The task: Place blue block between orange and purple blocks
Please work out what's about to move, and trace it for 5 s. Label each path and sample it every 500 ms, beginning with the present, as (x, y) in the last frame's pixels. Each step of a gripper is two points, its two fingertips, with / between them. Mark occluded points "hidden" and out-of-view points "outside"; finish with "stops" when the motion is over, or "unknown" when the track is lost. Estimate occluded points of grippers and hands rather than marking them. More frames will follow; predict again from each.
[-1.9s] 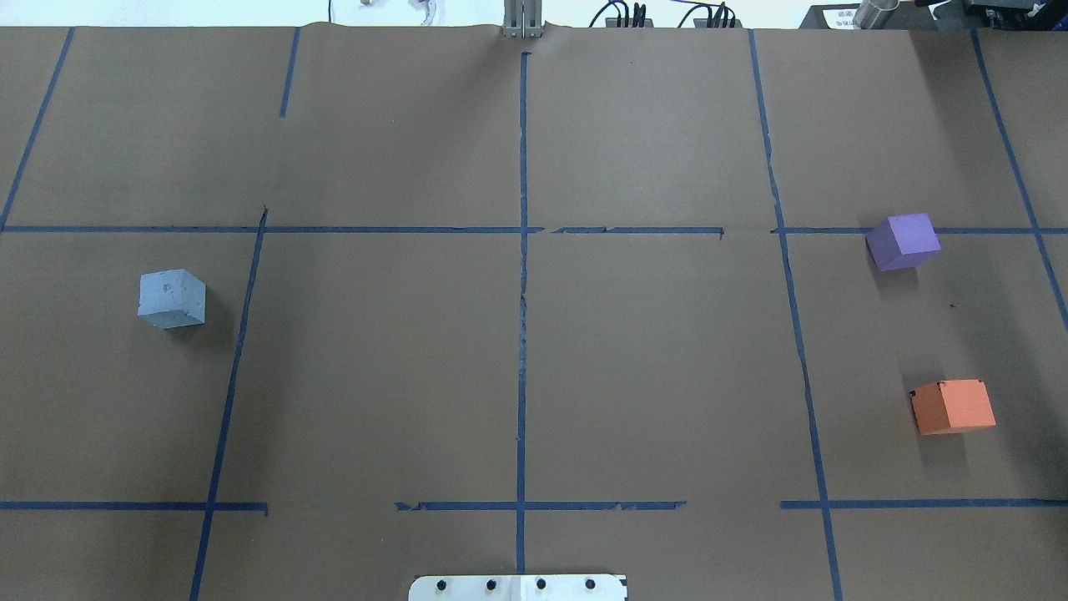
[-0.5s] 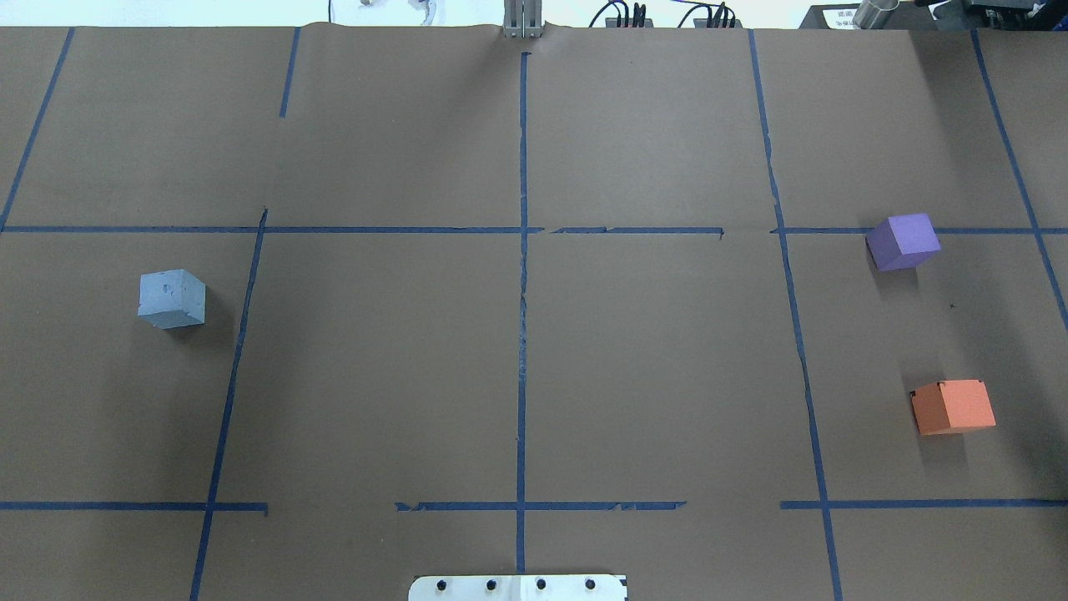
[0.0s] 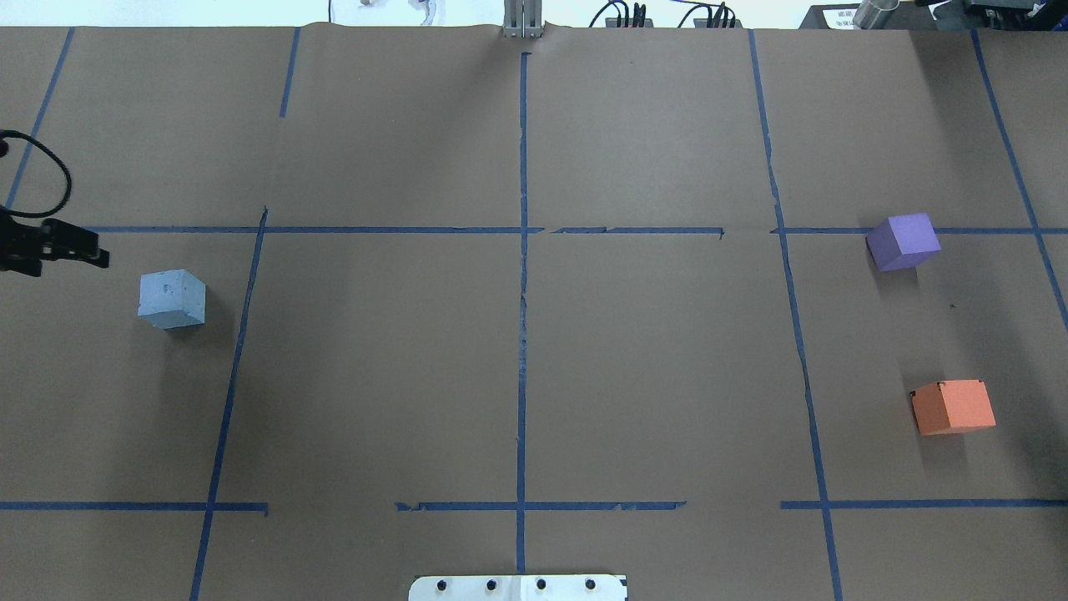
light blue block: (172, 299) (172, 299) (172, 299) (183, 289) (249, 257) (412, 260) (512, 287) (517, 292) stops
robot's left gripper: (39, 268)/(102, 261) (133, 279)/(193, 271) (153, 303)/(212, 297) (160, 306)/(209, 302) (235, 259)/(272, 255) (407, 270)/(441, 270) (498, 297)/(537, 298) (481, 280)/(544, 280) (325, 216)/(397, 224) (56, 149)/(129, 171) outside
robot's right gripper: outside outside outside outside outside outside outside outside outside (982, 190)/(1047, 184) (741, 206)/(809, 204)

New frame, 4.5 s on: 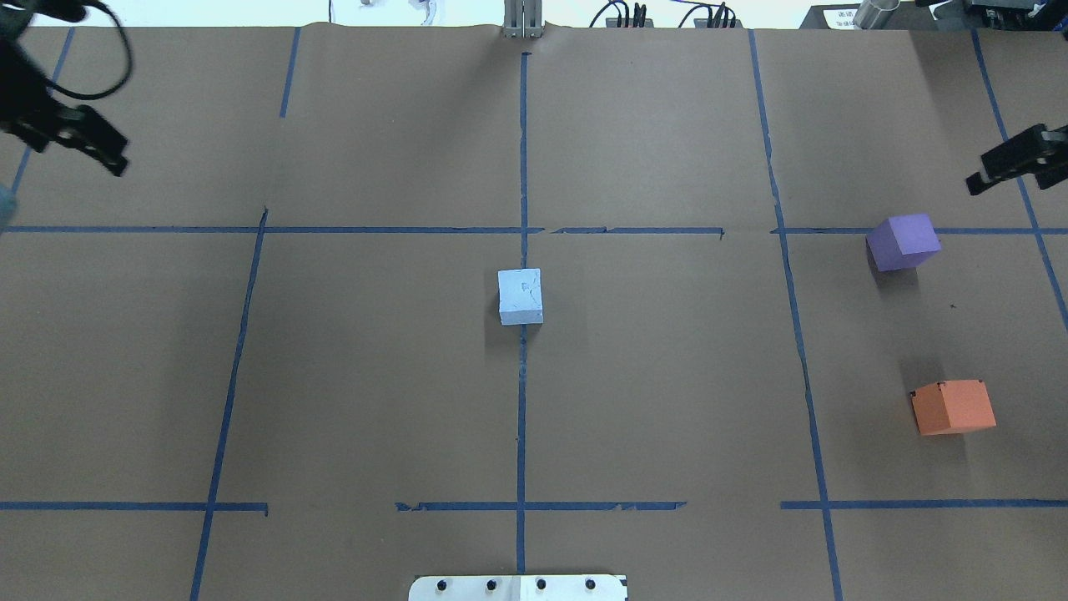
light blue block: (521, 296) (521, 296) (521, 296) (521, 296) (521, 296) (521, 296) (519, 297) (556, 270) (706, 250) (874, 271) (921, 295)
robot's left gripper: (46, 147)/(119, 169) outside outside stops
robot's right gripper: (975, 190)/(1040, 183) (734, 207)/(802, 205) (555, 249)/(625, 250) (490, 271)/(556, 271) (493, 286)/(555, 283) (498, 300)/(558, 297) (495, 300)/(547, 298) (517, 279)/(553, 279) (681, 243)/(717, 242) (860, 270)/(895, 268) (909, 303)/(943, 301)

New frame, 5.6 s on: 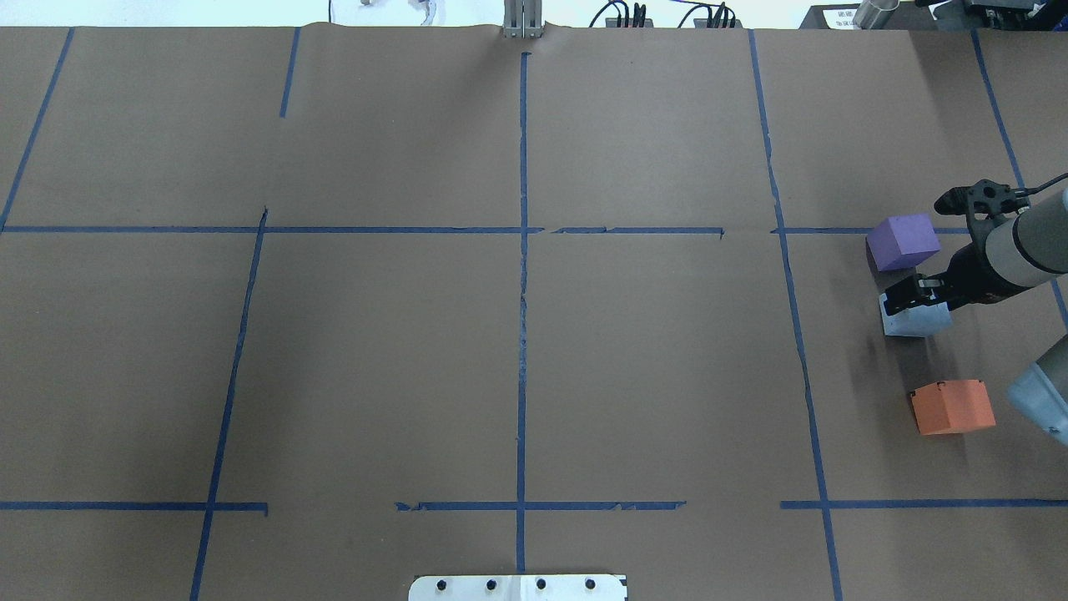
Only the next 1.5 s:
robot's right gripper: (891, 308)/(945, 304) (945, 281)/(1010, 272) outside outside

